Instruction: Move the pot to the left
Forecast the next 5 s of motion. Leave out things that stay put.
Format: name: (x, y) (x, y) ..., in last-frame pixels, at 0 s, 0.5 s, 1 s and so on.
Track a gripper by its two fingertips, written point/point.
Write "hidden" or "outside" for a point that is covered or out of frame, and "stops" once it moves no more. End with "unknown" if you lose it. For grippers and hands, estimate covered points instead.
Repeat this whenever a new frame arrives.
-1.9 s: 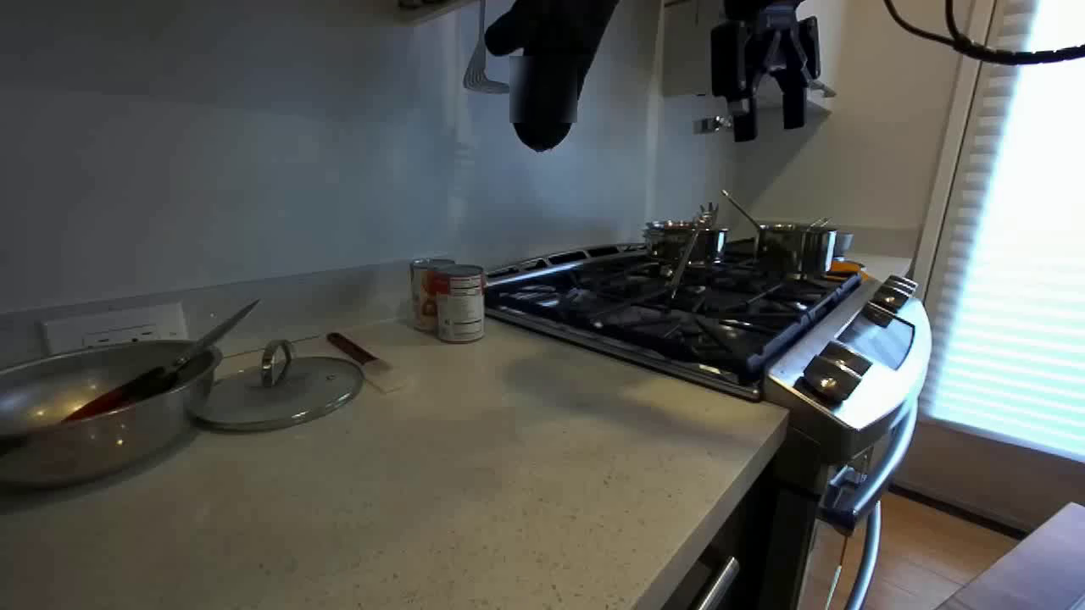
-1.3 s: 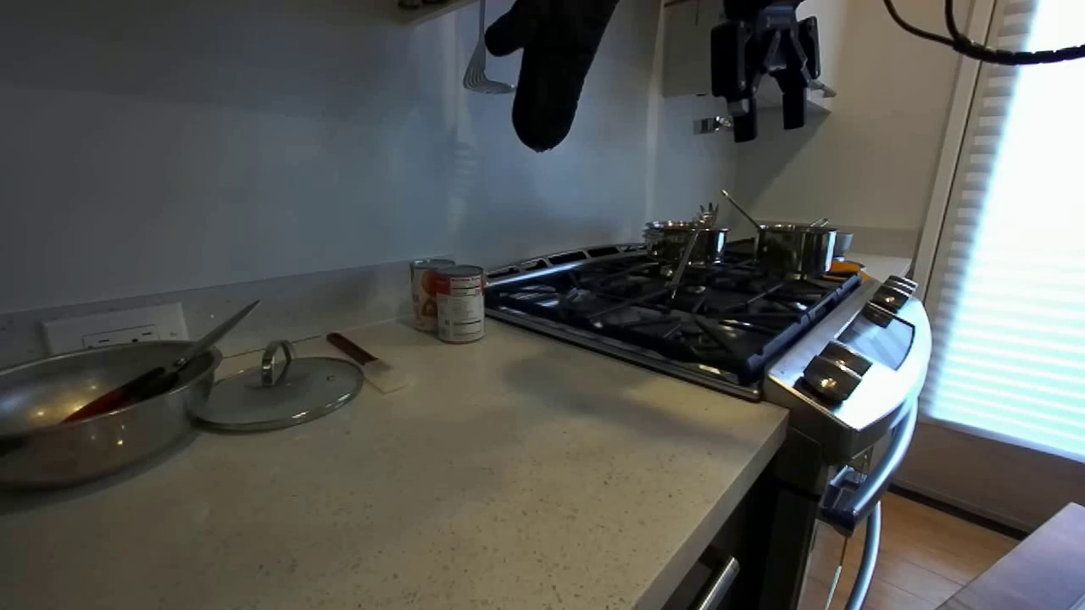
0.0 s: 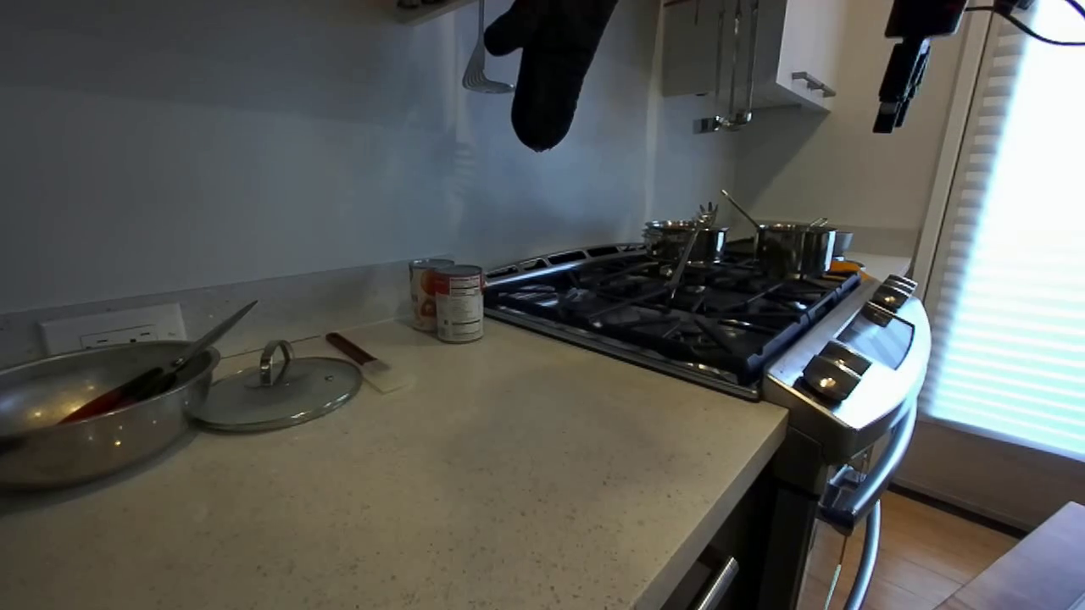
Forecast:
gripper: (890, 127)/(882, 134) (883, 143)/(876, 154) (883, 141)/(876, 152) (885, 142)/(880, 152) (849, 166)/(843, 173) (820, 196)/(810, 205) (811, 211)/(798, 221) (800, 220)/(787, 230) (788, 236)/(780, 243) stops

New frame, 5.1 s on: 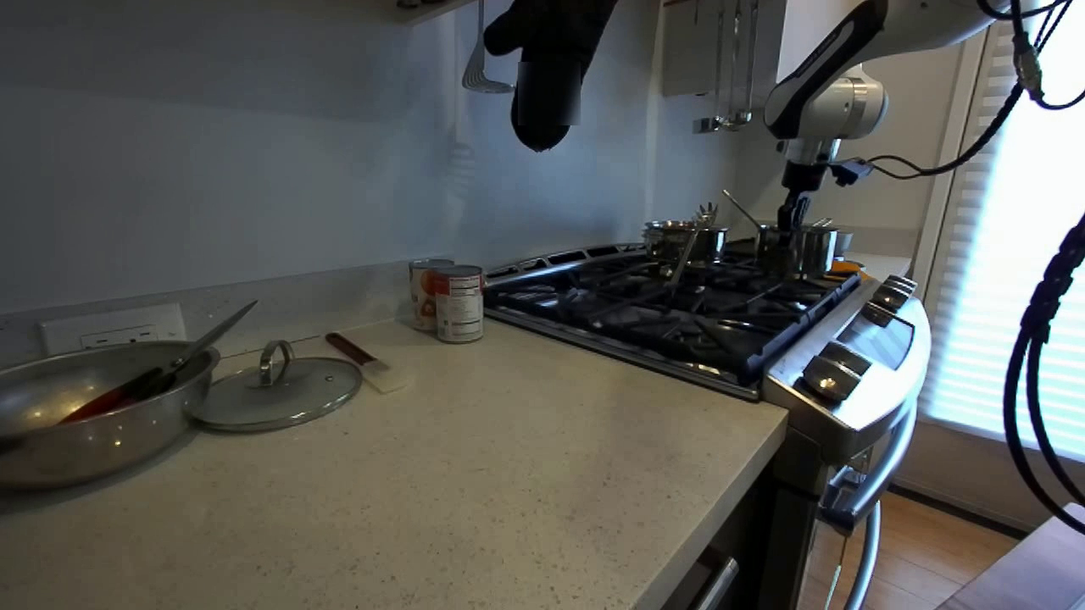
steel saucepan with long handle: (795, 249) (798, 248) (798, 240) (797, 212) (796, 201) (795, 205) (794, 209) (771, 222) (741, 239) (720, 252) (706, 265)
gripper: (785, 244)/(784, 245) (786, 244)/(784, 245) (790, 233)/(789, 234) (797, 202)/(796, 203) (791, 190)/(791, 191) (794, 193)/(794, 194) (794, 194)/(794, 195) (772, 223)/(773, 223) (743, 230)/(744, 230) (728, 245)/(729, 246) (714, 259)/(715, 260)

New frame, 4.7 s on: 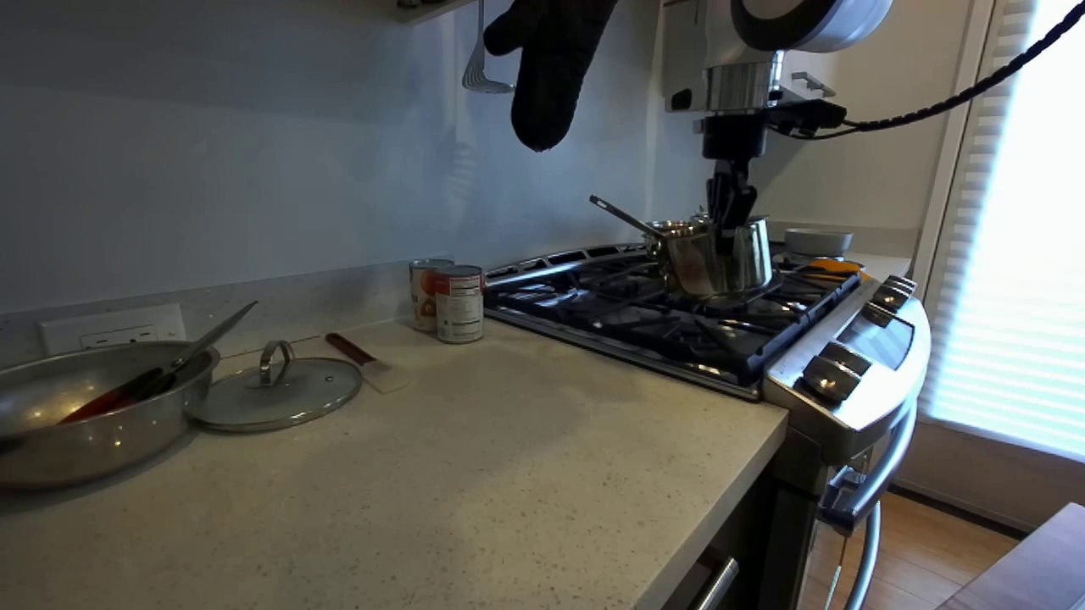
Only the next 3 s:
steel saucepan with long handle: (714, 259) (699, 270) (695, 276) stops
gripper: (722, 252)/(724, 253) (710, 264)/(711, 265) (708, 270)/(710, 272) (709, 270)/(711, 272) (710, 271)/(712, 273) (710, 271)/(712, 273) (700, 257)/(717, 268)

